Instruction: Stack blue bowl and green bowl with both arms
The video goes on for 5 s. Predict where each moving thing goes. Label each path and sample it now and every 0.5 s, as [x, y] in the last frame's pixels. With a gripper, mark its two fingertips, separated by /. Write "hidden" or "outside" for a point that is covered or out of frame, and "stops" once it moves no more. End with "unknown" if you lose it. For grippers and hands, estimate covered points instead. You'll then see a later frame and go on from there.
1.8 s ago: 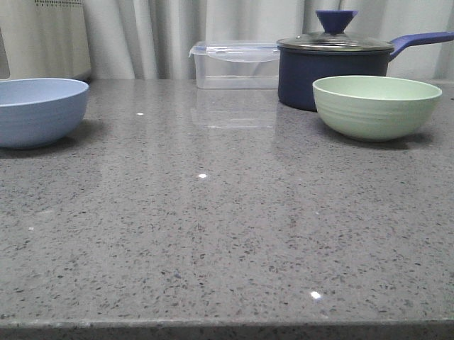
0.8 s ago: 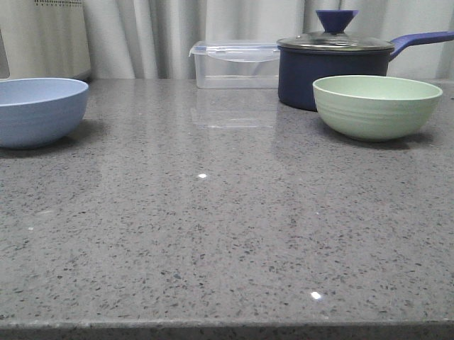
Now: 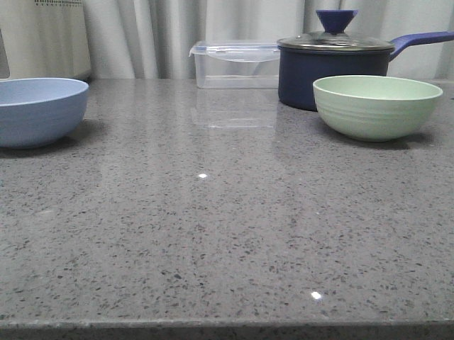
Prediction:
green bowl: [377, 108] [377, 108] [377, 108] [377, 108] [377, 108] [377, 108] [377, 108] [361, 108] [277, 96] [219, 101] [210, 111]
right gripper: outside outside outside outside outside outside [411, 103]/[434, 108] [403, 102]/[411, 105] [321, 92]/[329, 94] [263, 97]/[271, 100] [257, 100]/[267, 103]

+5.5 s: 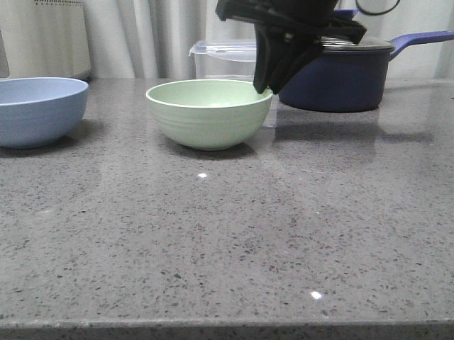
blue bowl: [24, 113] [24, 113] [24, 113] [24, 113] [24, 113] [24, 113] [24, 113] [25, 113] [26, 113] [80, 43] [153, 31]
left gripper: outside outside outside outside outside outside outside outside outside [57, 16]/[47, 19] [117, 18]/[107, 21]
right gripper: [259, 93]/[274, 94] [273, 109]/[284, 111] [287, 125]/[294, 128] [272, 131]/[278, 134] [267, 132]/[273, 135] stops

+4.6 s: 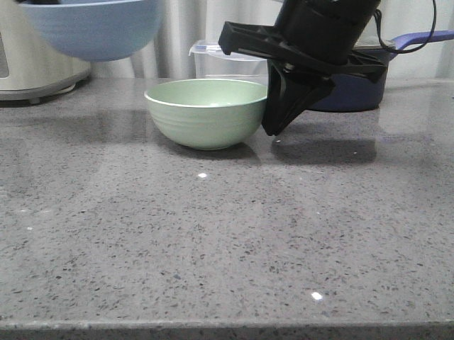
blue bowl: [93, 25] [168, 32] [181, 51] [194, 70] [206, 89] stops
left gripper: [57, 16]/[47, 19] [132, 18]/[122, 22] [144, 28]/[130, 32] [157, 37]/[139, 42] [169, 47]/[147, 52] outside outside outside outside outside outside
right gripper: [267, 132]/[273, 135] [267, 132]/[273, 135] [266, 132]/[273, 135] [266, 131]/[273, 135] [266, 131]/[273, 135] [318, 104]/[325, 108] [369, 78]/[377, 82] outside outside outside outside

